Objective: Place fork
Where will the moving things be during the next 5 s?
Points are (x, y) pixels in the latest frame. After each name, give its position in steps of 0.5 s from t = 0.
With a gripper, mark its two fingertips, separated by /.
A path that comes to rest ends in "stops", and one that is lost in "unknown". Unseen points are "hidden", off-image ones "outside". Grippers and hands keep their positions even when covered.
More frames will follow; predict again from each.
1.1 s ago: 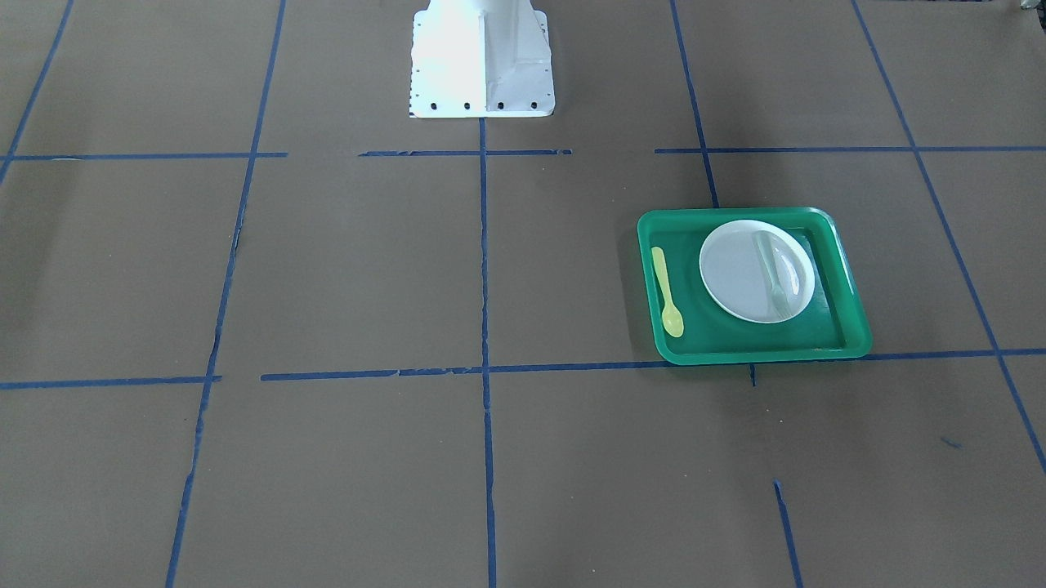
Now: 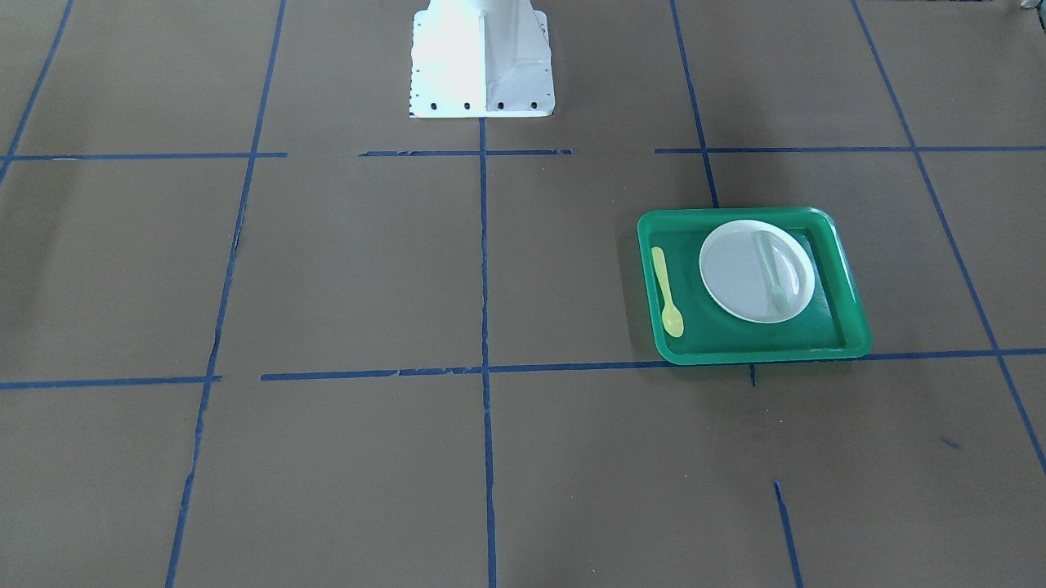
pale plastic fork: (771, 273) (771, 273) (771, 273) (771, 273) (771, 273) (773, 273) (778, 274) (784, 275) (793, 278) (813, 284) (825, 287)
black robot gripper: outside outside outside (761, 274)/(814, 272) (752, 271)/(801, 271) (748, 269)/(792, 269) (759, 267)/(791, 267) (769, 266)/(790, 265) (782, 264)/(798, 263) (803, 262)/(829, 262) (817, 261)/(850, 261)

